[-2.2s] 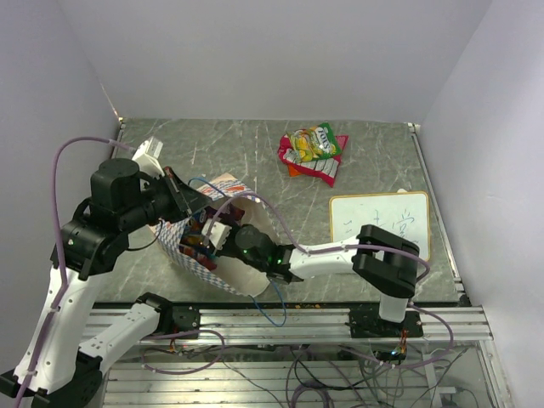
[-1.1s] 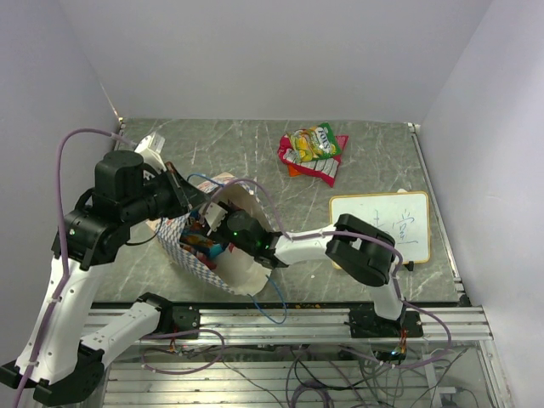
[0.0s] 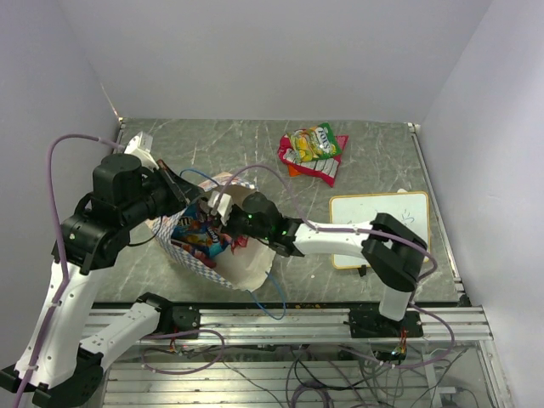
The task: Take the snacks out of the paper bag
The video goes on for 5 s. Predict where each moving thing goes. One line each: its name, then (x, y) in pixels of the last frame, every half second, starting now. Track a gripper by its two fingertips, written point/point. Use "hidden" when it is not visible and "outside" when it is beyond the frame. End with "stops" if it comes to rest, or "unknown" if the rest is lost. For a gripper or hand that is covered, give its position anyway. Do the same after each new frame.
checkered paper bag: (215, 231) (214, 231) (213, 230) (212, 225) (214, 225) (215, 226) (213, 224) (212, 222) stops
purple snack packet: (216, 221) (223, 226) (242, 228) (270, 188) hidden hidden hidden hidden hidden (316, 133) (315, 133)
small red candy packet: (238, 241) (237, 240) (236, 238) (235, 234) (236, 231) (237, 230) stops
blue M&M's packet: (187, 222) (185, 222) (182, 221) (178, 221) stops
robot's left gripper: (203, 190)/(203, 190) (204, 187)/(204, 187) (202, 187)/(202, 187) (200, 189)/(200, 189) (202, 191)/(202, 191) (199, 195)/(199, 195) (199, 191)/(199, 191) (200, 187)/(200, 187) (204, 188)/(204, 188) (206, 186)/(206, 186) (207, 179)/(207, 179)
robot's right gripper: (210, 223)/(211, 221) (212, 228)/(213, 227) (243, 236)/(243, 234) (269, 192)/(270, 190) (291, 135)/(292, 134) (312, 128)/(313, 128) (323, 132)/(324, 131) (321, 129)/(322, 128) (309, 129)/(310, 128) (304, 138)/(305, 137) (298, 143)/(307, 135)

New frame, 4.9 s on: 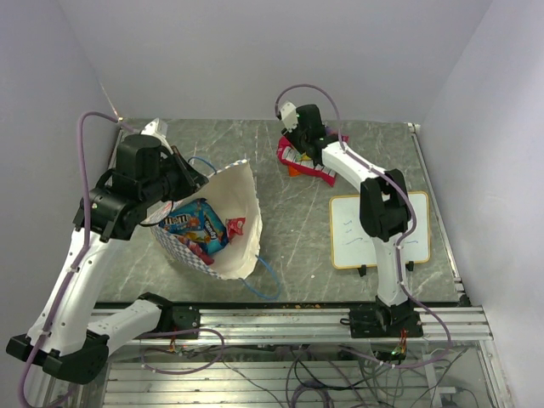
checkered paper bag: (209, 221) (208, 218) (209, 223) (211, 231) (213, 235) (213, 234) (213, 233) (213, 233) stops
large blue snack bag: (202, 226) (202, 226) (204, 228) (207, 231) (209, 235) (209, 237) (207, 237) (205, 236) (202, 235) (201, 234) (208, 234)
blue M&M's packet: (175, 219) (175, 219) (180, 221) (187, 224) hidden hidden hidden hidden hidden hidden (193, 226)
maroon snack packet: (192, 248) (192, 247) (195, 250) (199, 255) (201, 257) (201, 258) (200, 257) (198, 256) (197, 256) stops
robot's left gripper: (207, 179)/(207, 179) (211, 186)/(211, 186) (216, 184)/(216, 184) (228, 181)/(228, 181) (234, 191)/(234, 191) (233, 193)/(233, 193) (229, 193)/(229, 193) (229, 195)/(229, 195) (230, 196)/(230, 196) (221, 197)/(221, 197) (218, 199)/(218, 199)
robot's right gripper: (299, 143)/(307, 136) (288, 144)/(305, 134) (278, 195)/(295, 182) (289, 186)/(308, 167) (255, 245)/(259, 222) (223, 253)/(228, 238) (218, 253)/(223, 237) (221, 251)/(228, 227) (216, 248)/(219, 231) (219, 238)/(220, 233) (227, 232)/(228, 227)

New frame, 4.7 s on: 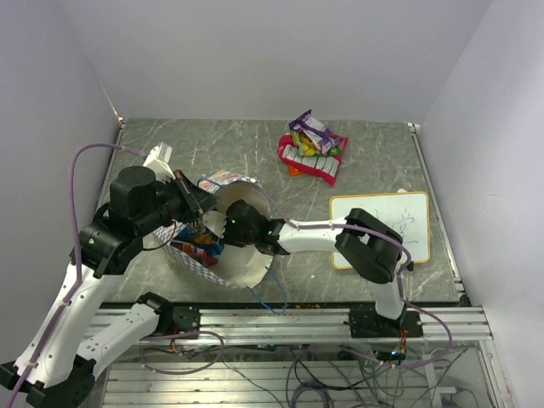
large blue snack bag: (201, 234) (213, 234) (222, 235) (218, 237) (217, 239) (219, 239) (230, 236) (244, 220) (259, 199) (275, 163) (298, 121)
small red candy packet: hidden hidden hidden (252, 208) (252, 207) hidden hidden hidden (228, 227) stops
blue M&M's packet: (192, 226) (194, 227) (196, 228) (198, 228) (199, 229) (200, 231) (205, 231) (207, 231) (208, 229) stops
maroon snack packet: (195, 253) (195, 253) (198, 253) (202, 253) (202, 253) (203, 253) (204, 253) (205, 252) stops
robot's left gripper: (220, 198)/(220, 198) (218, 199)/(218, 199) (223, 198)/(223, 198) (226, 200)/(226, 200) (228, 201)/(228, 201) (229, 194)/(229, 194) (221, 189)/(221, 189) (220, 184)/(220, 184) (216, 184)/(216, 184) stops
robot's right gripper: (222, 236)/(223, 231) (234, 229)/(236, 225) (247, 229)/(248, 226) (253, 251)/(254, 228) (254, 254)/(251, 232) (250, 239)/(250, 237) (257, 225)/(258, 223) (268, 212)/(269, 209) (280, 182)/(282, 180) (300, 146)/(302, 144) (322, 104)/(324, 103)

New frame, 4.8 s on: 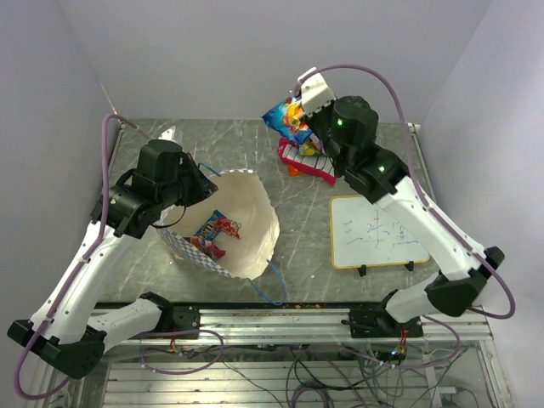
large blue snack bag: (292, 122) (311, 119) (314, 121) (307, 126) (305, 131) (302, 134) stops
robot's left gripper: (216, 187)/(216, 187) (218, 189)/(218, 189) (214, 191)/(214, 191) (212, 191)/(212, 191) (214, 191)/(214, 191) (214, 190)/(214, 190) (214, 191)/(214, 191) (218, 191)/(218, 191) (220, 192)/(220, 192) (221, 192)/(221, 192) (225, 192)/(225, 192)
robot's right gripper: (318, 104)/(321, 103) (332, 108)/(334, 107) (333, 104)/(335, 103) (328, 123)/(330, 122) (324, 140)/(326, 140) (312, 147)/(314, 146) (305, 151)/(309, 149) (301, 154)/(309, 149) (299, 155)/(319, 143) (299, 152)/(320, 138) (268, 175)/(286, 156)

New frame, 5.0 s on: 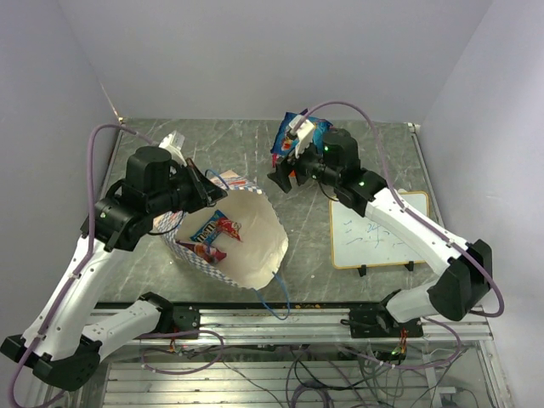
small red candy packet: (229, 228) (229, 228) (229, 228) (228, 226) (227, 225) (227, 222) (229, 218) (231, 221) (242, 221) (287, 157) hidden
robot's left gripper: (226, 193)/(226, 193) (226, 200)/(226, 200) (226, 197)/(226, 197) (228, 199)/(228, 199) (230, 205)/(230, 205) (229, 204)/(229, 204) (219, 196)/(219, 196) (219, 190)/(219, 190) (217, 189)/(217, 189) (219, 187)/(219, 187) (223, 183)/(223, 183)
robot's right gripper: (268, 175)/(285, 156) (261, 185)/(277, 166) (240, 224)/(250, 200) (240, 262)/(246, 238) (225, 251)/(235, 228) (222, 238)/(229, 225) (226, 227)/(227, 226) (233, 229)/(234, 228) (241, 232)/(241, 231) (281, 185)/(282, 184) (307, 120)/(308, 119)

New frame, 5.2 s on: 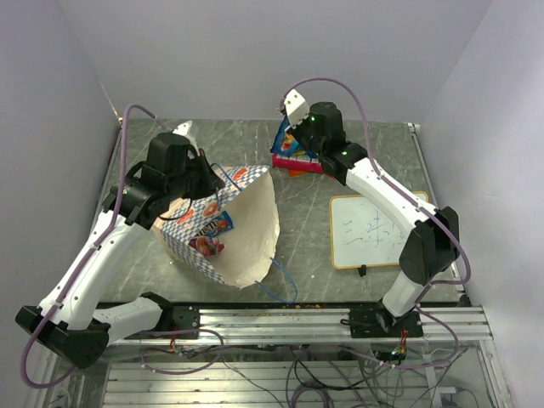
checkered paper bag: (218, 224) (219, 225) (218, 225) (215, 221) (206, 206) (199, 201) (206, 203) (221, 207) stops
blue M&M's packet: (214, 226) (213, 226) (212, 226) (212, 225) (210, 220) (205, 197) (218, 194) (218, 195) (218, 197) (218, 198) hidden
maroon snack packet: (205, 246) (205, 246) (205, 245) (205, 243) (201, 230) (186, 200) (201, 204) (212, 217) (210, 219) (209, 221) (207, 222)
robot's left gripper: (223, 183)/(223, 183) (219, 180)/(219, 180) (214, 170)/(214, 170) (202, 162)/(202, 162) (168, 122)/(168, 122) (194, 118)/(194, 118) (207, 172)/(207, 172) (230, 174)/(230, 174) (226, 183)/(226, 183) (225, 184)/(225, 184) (222, 189)/(222, 189)
robot's right gripper: (300, 127)/(301, 127) (294, 165)/(295, 164) (304, 194)/(305, 193) (288, 192)/(303, 180) (260, 209)/(274, 194) (241, 230)/(252, 214) (265, 214)/(279, 199) (281, 211)/(296, 192) (262, 260)/(263, 234) (222, 250)/(220, 227) (219, 240)/(215, 221)

